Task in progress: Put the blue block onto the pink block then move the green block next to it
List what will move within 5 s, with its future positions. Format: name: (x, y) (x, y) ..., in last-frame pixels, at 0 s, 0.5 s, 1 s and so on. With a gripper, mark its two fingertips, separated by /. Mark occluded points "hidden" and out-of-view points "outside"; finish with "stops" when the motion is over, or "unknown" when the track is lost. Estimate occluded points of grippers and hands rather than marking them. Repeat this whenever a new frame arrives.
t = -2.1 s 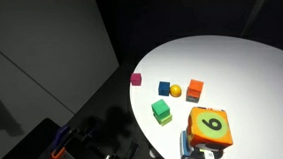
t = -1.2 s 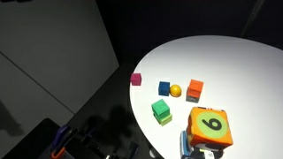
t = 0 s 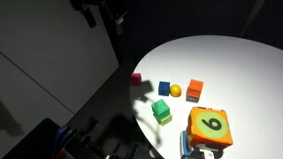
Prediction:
gripper: (119, 34)/(95, 29) (145, 41)/(119, 37) (148, 40)/(122, 36) (152, 51)/(128, 46) (161, 72)/(140, 66) (166, 78)/(147, 72) (173, 75)/(154, 70) (176, 79)/(158, 74) (175, 84)/(158, 79) (173, 87)/(156, 83) (173, 88)/(156, 85)

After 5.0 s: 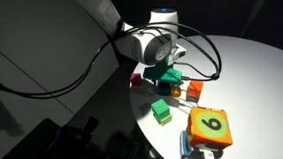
blue block: (164, 89) (164, 89) (163, 89) (162, 88) (164, 84) (160, 76) (152, 70) (146, 69) (138, 71) (134, 72) (133, 72)
gripper: (173, 88)/(156, 85) (172, 88)/(155, 85) (170, 88)/(155, 86) (167, 88)/(158, 87) (170, 83)/(160, 82) (166, 75)/(156, 75) (158, 68)/(148, 68) (151, 67)/(141, 67) (143, 70)/(134, 70) (139, 71)/(130, 71) (137, 70)/(128, 70)

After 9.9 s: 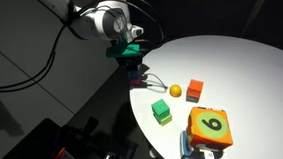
gripper: (138, 70)/(129, 71) (139, 72)/(130, 72) (140, 69)/(125, 70) (143, 65)/(127, 66) (151, 68)/(134, 67) (157, 78)/(141, 75) (159, 89)/(144, 83) (159, 92)/(145, 83) (159, 92)/(145, 83) (163, 92)/(149, 83) (167, 96)/(152, 86)

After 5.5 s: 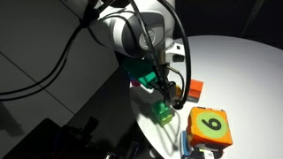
green block: (161, 109) (161, 109) (161, 109) (161, 109) (160, 109) (160, 109) (159, 106) (158, 99) (157, 90) (154, 86) (155, 88)
gripper: (166, 102)/(152, 89) (166, 110)/(153, 96) (167, 114)/(154, 99) (169, 116)/(156, 101) (168, 118)/(155, 103) (165, 117)/(157, 107) (166, 113)/(158, 105) (164, 103)/(156, 96) (163, 92)/(154, 87) (160, 87)/(151, 84) (162, 88)/(153, 86)

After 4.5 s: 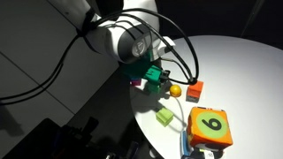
green block: (154, 86) (155, 88) (155, 89) (155, 87) (154, 85) (154, 83) (153, 81) (152, 79) stops
gripper: (161, 87)/(151, 84) (162, 89)/(153, 86) (160, 89)/(152, 85) (160, 87)/(152, 83) (157, 86)/(151, 81) (156, 83)/(151, 78) (155, 81)/(151, 76) (153, 79)/(149, 74) stops

